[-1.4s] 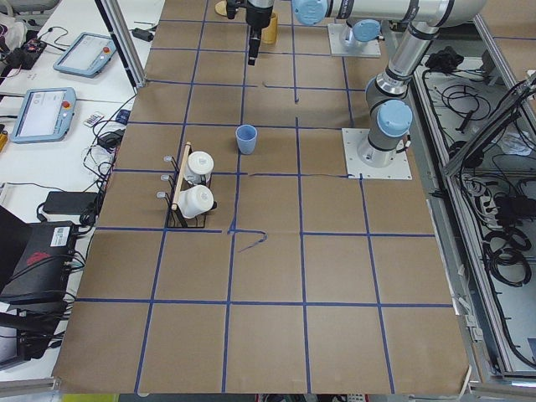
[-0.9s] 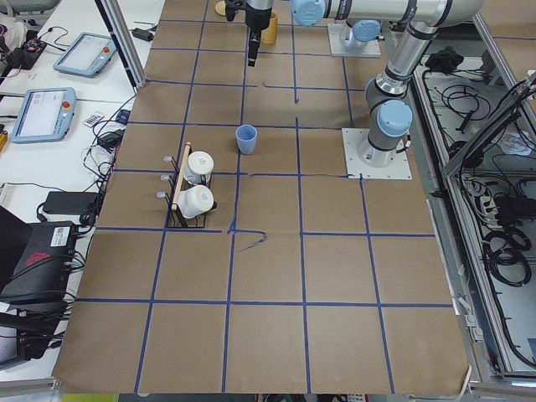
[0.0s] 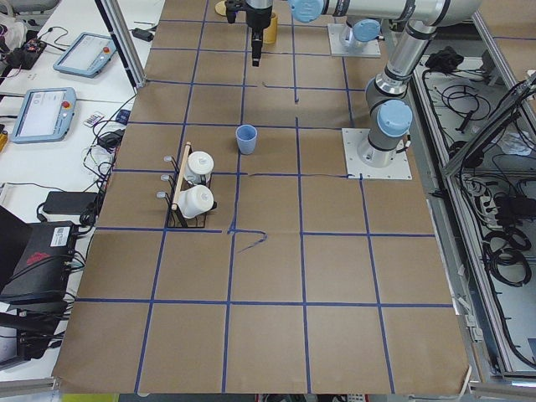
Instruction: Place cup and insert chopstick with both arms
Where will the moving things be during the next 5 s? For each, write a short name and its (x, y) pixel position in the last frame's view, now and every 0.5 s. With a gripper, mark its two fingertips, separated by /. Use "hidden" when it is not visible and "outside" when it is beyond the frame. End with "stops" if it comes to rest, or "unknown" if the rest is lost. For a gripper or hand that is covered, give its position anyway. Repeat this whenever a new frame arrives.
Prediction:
light blue cup: (246, 139) (246, 139) (246, 139) (246, 139) (246, 139) (246, 139) (242, 129) (237, 117) (232, 105) (225, 92) (218, 80)
right gripper: (255, 67)/(255, 63) (254, 72)/(254, 68) (252, 78)/(252, 73) (250, 92)/(250, 86) (248, 119)/(248, 112) (246, 145)/(246, 137) (242, 139)/(242, 132) (237, 125)/(237, 119) (232, 111)/(232, 107) (226, 98)/(226, 94) (220, 85)/(220, 81)

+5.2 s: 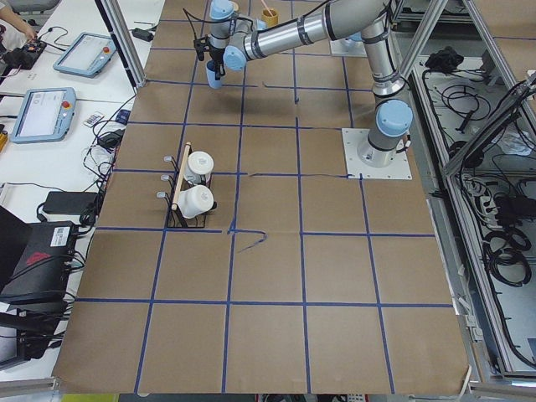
pink chopstick: (268, 10) hidden hidden hidden hidden hidden (214, 49) (212, 53) (210, 57) stops
right gripper: (218, 80)/(217, 75) (217, 76)/(216, 71) (216, 72)/(215, 67) (216, 73)/(216, 68) (220, 74)/(220, 69) (224, 74)/(224, 70) (229, 75)/(229, 71) stops

